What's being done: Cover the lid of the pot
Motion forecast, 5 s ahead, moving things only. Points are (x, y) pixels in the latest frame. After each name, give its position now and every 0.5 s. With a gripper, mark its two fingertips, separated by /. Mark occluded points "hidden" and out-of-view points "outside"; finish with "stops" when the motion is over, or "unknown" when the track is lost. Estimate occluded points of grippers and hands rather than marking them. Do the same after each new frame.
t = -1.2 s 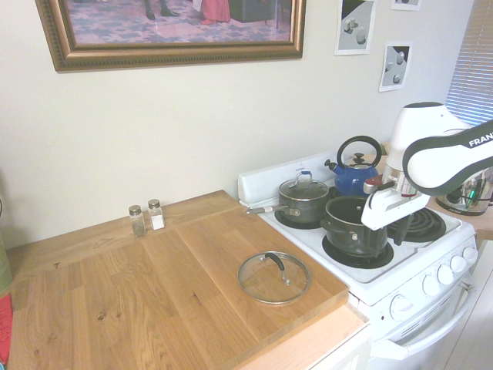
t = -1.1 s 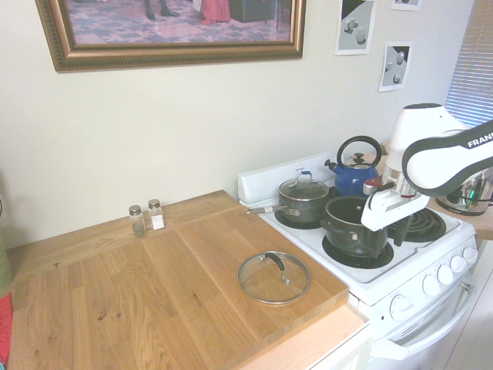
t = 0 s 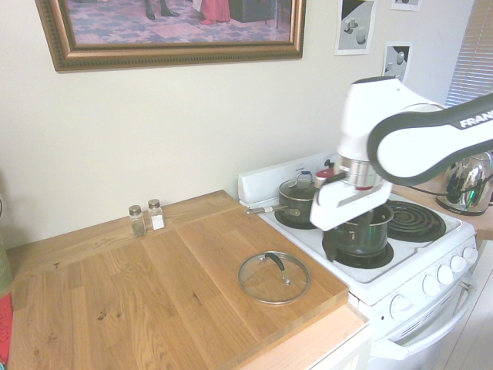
glass lid with black handle: (274, 277) (274, 277) (274, 277) (274, 277) (274, 277) (274, 277) (272, 265) (265, 221) (290, 168) (328, 165) (350, 186)
robot gripper: (331, 261)/(360, 247) (291, 263)/(319, 248) (266, 267)/(293, 253) (266, 274)/(291, 260) (267, 273)/(285, 262) (270, 270)/(279, 264) (269, 257)/(276, 253) (263, 210)/(271, 207) (289, 157)/(297, 155) (326, 155)/(334, 154) (348, 176)/(355, 175)

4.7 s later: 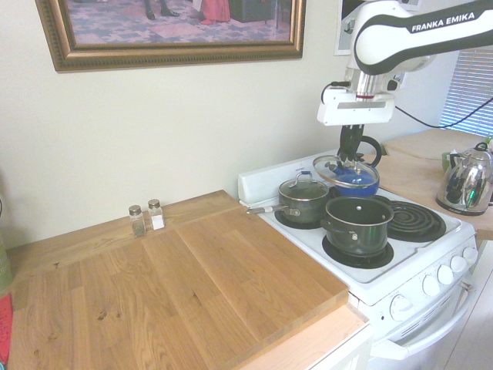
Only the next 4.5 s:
glass lid with black handle: (346, 171) (355, 199) (357, 204) (360, 207) (360, 204) (360, 204) (360, 209) stops
robot gripper: (343, 161)/(350, 160) (352, 189)/(359, 188) (354, 196)/(360, 194) (357, 199)/(364, 197) (357, 195)/(364, 193) (356, 195)/(364, 193) (356, 199)/(364, 196) (356, 200)/(364, 197) (355, 199)/(365, 196) (354, 197)/(368, 195)

